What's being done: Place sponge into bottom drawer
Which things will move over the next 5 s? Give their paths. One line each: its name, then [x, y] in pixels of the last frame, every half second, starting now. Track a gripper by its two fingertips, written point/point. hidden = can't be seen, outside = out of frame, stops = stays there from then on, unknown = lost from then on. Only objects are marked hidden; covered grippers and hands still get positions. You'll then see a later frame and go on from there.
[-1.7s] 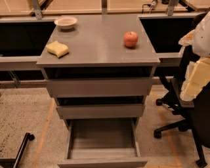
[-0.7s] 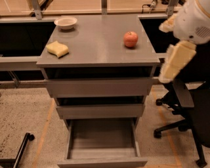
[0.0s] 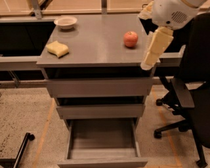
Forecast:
robot gripper: [145, 67]/[139, 16] [137, 66]/[136, 17] [122, 62]/[125, 20] [104, 56]/[111, 22] [97, 55]/[106, 24] [92, 56]/[102, 27] [77, 55]/[87, 29] [66, 54]/[76, 30] [67, 54]/[78, 31] [63, 55]/[75, 33] [60, 55]/[72, 34]

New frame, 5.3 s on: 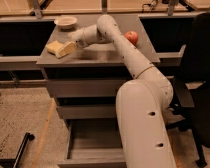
yellow sponge: [57, 49] [57, 49] [57, 48] [57, 46] [58, 45] [63, 42] [68, 40] [77, 51] [88, 66] [86, 69] [84, 75]
robot gripper: [58, 55]/[69, 34] [54, 58]/[64, 38] [52, 59]/[61, 40] [54, 54]/[59, 42] [58, 51]/[60, 41] [64, 49]/[65, 38] [70, 47]/[71, 35] [79, 58]/[80, 47] [91, 73]/[92, 62] [88, 76]/[89, 64] [87, 83]/[88, 71]

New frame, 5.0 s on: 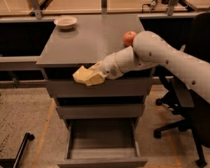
yellow sponge: [84, 75] [84, 91] [84, 105] [84, 110] [83, 114] [86, 118] [91, 123] [94, 127] [96, 129] [97, 131] [99, 133]
robot gripper: [87, 83]/[88, 71] [86, 98]/[87, 86] [86, 112]/[87, 101] [85, 117]/[87, 105] [85, 120]/[86, 109] [88, 125]/[89, 114] [93, 130]/[94, 119] [95, 133]/[96, 123] [97, 136]/[98, 126] [98, 137]/[99, 128] [101, 139]/[102, 130]

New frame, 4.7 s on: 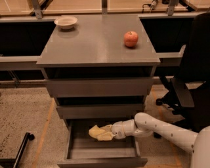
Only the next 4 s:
yellow sponge: [97, 132] [101, 134] [103, 133] [104, 132] [104, 135] [102, 139] [101, 143] [102, 147] [103, 149]
robot gripper: [99, 138]/[100, 129] [102, 139]/[103, 131] [104, 138]/[105, 131] [106, 137]/[107, 130] [105, 139]/[106, 132] [103, 143]/[104, 136] [103, 147]/[104, 140] [103, 151]/[104, 143] [103, 155]/[104, 143]

